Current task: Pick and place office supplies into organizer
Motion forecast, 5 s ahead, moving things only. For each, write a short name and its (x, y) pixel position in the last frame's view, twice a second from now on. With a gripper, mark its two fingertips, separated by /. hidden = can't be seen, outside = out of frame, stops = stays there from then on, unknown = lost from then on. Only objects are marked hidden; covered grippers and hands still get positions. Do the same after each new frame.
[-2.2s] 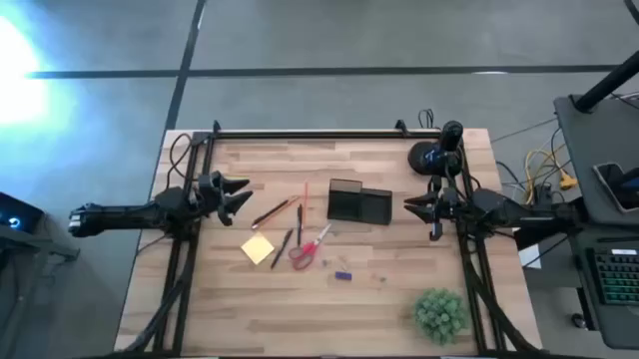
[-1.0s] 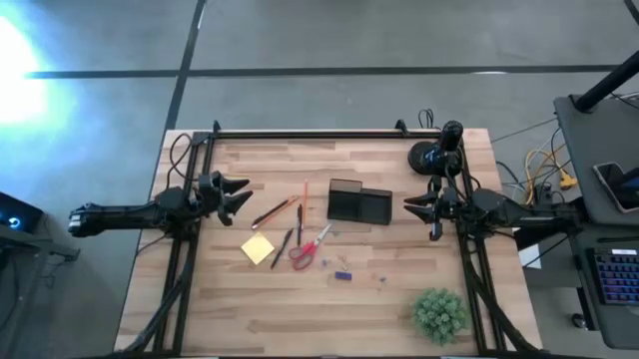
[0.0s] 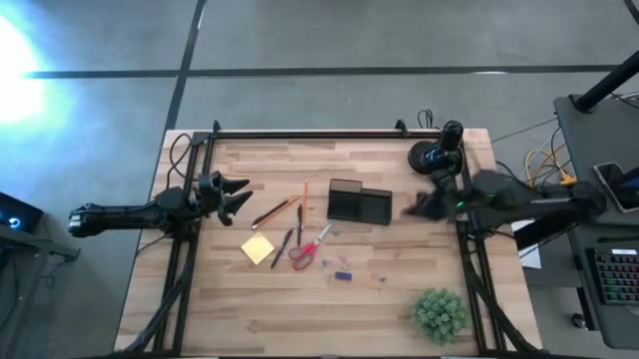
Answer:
small blue binder clip: (382, 279) (382, 279) hidden hidden hidden hidden hidden hidden hidden hidden (387, 206)
robot's left gripper: (252, 184)/(255, 194) (252, 184)/(255, 194) (252, 184)/(255, 194) (252, 184)/(255, 194) (252, 184)/(255, 194) (252, 184)/(255, 194) (252, 184)/(255, 194) (251, 183)/(254, 192) (245, 172)/(247, 177) (238, 225)/(241, 233) (241, 238)/(246, 244)
robot's right gripper: (398, 223)/(397, 222) (389, 291)/(395, 290) (373, 279)/(387, 273) (374, 284)/(385, 279) (378, 284)/(383, 281) (378, 267)/(381, 266) (384, 211)/(387, 210) (374, 199)/(385, 197) (344, 199)/(354, 191) (307, 222)/(315, 215) (295, 225)/(302, 218)

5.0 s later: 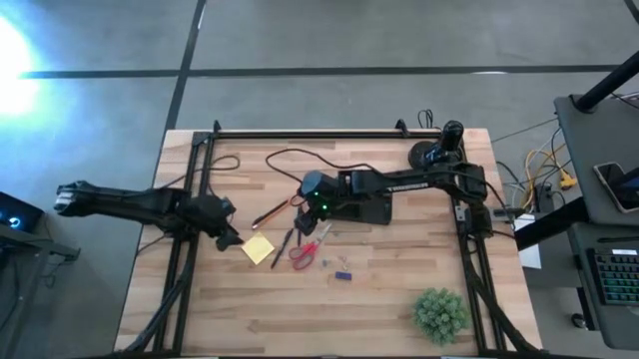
yellow sticky note pad: (258, 248) (258, 248) (264, 251) (275, 255) (283, 257) (286, 257) (288, 257) stops
pink scissors: (309, 249) (309, 249) (310, 250) (311, 250) (315, 252) (318, 253) (323, 258) (335, 265) (340, 269) stops
black pen: (282, 248) (282, 248) (286, 250) (294, 253) (302, 255) (303, 258) (304, 265) (308, 270) (309, 275) (307, 279) (307, 282)
black pen: (300, 225) (300, 225) hidden hidden hidden (310, 221) stops
orange pencil: (305, 204) (305, 204) hidden hidden hidden (311, 203) (316, 201) stops
robot's left gripper: (241, 238)/(246, 244) (243, 243)/(248, 249) (249, 246)/(251, 248) (261, 251)/(261, 251) (271, 252)/(271, 252) (273, 252)/(273, 252) (275, 254)/(275, 254) stops
robot's right gripper: (295, 225)/(302, 218) (294, 216)/(301, 209) (281, 231)/(285, 228) (285, 243)/(288, 236) (295, 244)/(293, 233) (303, 261)/(298, 251) (305, 252)/(304, 241) (322, 260)/(321, 249) (301, 267)/(297, 256) stops

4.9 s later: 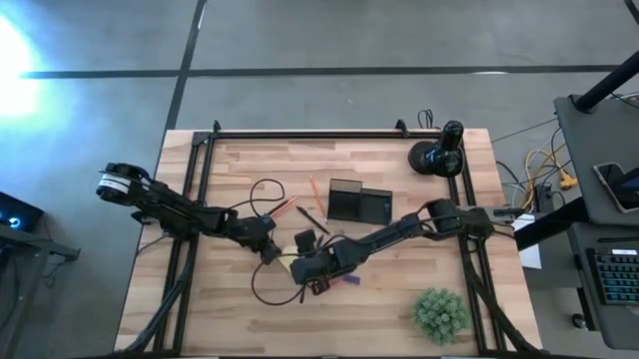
yellow sticky note pad: (292, 259) (293, 258) (296, 248) (296, 235) (288, 233) (289, 233) (290, 233) stops
black pen: (307, 282) (307, 283) (307, 279) (304, 268) (303, 265) (310, 259) stops
robot's left gripper: (279, 255)/(279, 255) (281, 256)/(281, 256) (282, 257)/(282, 257) (283, 257)/(283, 257) (283, 257)/(283, 257) (282, 245)/(282, 245) (281, 239)/(281, 239) stops
robot's right gripper: (300, 265)/(297, 254) (300, 259)/(297, 250) (298, 247)/(298, 246) (294, 243)/(294, 238) (293, 240)/(293, 230) (303, 240)/(305, 229) (299, 227)/(302, 218) (300, 233)/(302, 223) (298, 229)/(299, 220) (301, 235)/(302, 225) (297, 239)/(297, 233)

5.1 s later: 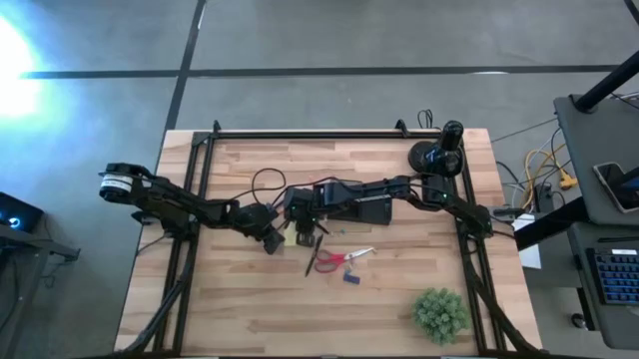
yellow sticky note pad: (295, 234) hidden hidden hidden hidden hidden (401, 226) stops
robot's left gripper: (284, 239)/(284, 239) (278, 233)/(278, 233) (266, 224)/(266, 224) (267, 228)/(267, 228) stops
robot's right gripper: (295, 239)/(295, 235) (295, 236)/(296, 235) (326, 200)/(327, 199) (366, 202)/(368, 203) (400, 211)/(402, 212) (418, 219)/(420, 220) (415, 218)/(419, 218) (391, 216)/(402, 207) (386, 207)/(387, 203) stops

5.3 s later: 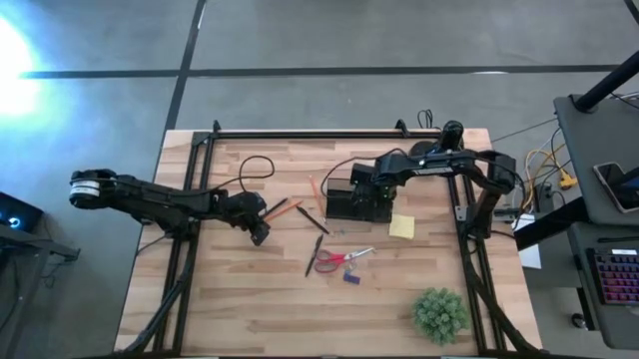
black mesh organizer: (357, 202) (357, 202) (364, 204) (366, 204) (366, 204) (366, 204) (359, 209) (321, 194) (293, 158) (306, 140) (309, 185)
robot's left gripper: (270, 227)/(270, 227) (269, 226)/(269, 226) (269, 225)/(269, 225) (269, 224)/(269, 224) (269, 224)/(269, 224) (269, 224)/(269, 224) (267, 226)/(267, 226) (262, 226)/(262, 226) (245, 221)/(245, 221) (248, 209)/(248, 209) (250, 211)/(250, 211)
robot's right gripper: (381, 205)/(381, 200) (378, 205)/(379, 195) (387, 210)/(387, 202) (385, 205)/(386, 200) (364, 192)/(364, 181) (352, 201)/(353, 190) (349, 210)/(350, 206) (318, 166)/(318, 166) (304, 128)/(304, 128) (333, 132)/(333, 132) (309, 156)/(309, 155)

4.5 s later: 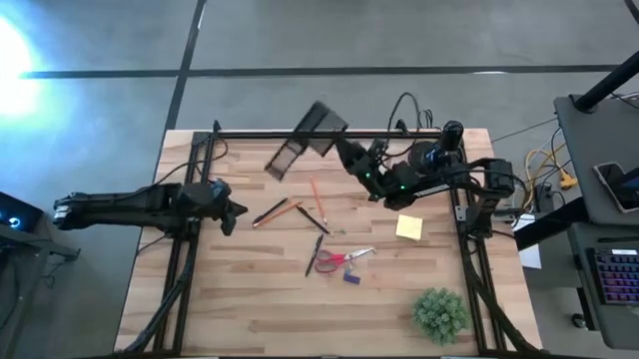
black mesh organizer: (306, 140) (309, 185) (343, 194) (352, 195) (352, 195) (351, 200) (348, 207) (346, 209) (345, 208) (349, 198) (350, 193)
orange pencil: (318, 199) (318, 199) (318, 199) (318, 199) (318, 199) (314, 202) (306, 206) stops
robot's left gripper: (248, 209)/(248, 209) (250, 211)/(250, 211) (255, 211)/(255, 211) (257, 211)/(257, 211) (261, 210)/(261, 210) (261, 210)/(261, 210) (261, 212)/(261, 212) (261, 214)/(261, 214) stops
robot's right gripper: (333, 132)/(333, 132) (309, 156)/(309, 155) (337, 171)/(337, 171) (332, 175)/(338, 170) (359, 155)/(361, 154) (345, 167)/(345, 167) (364, 180)/(365, 180) (359, 248)/(360, 247) (360, 242)/(360, 242) (367, 207)/(368, 207) (399, 240)/(403, 237)

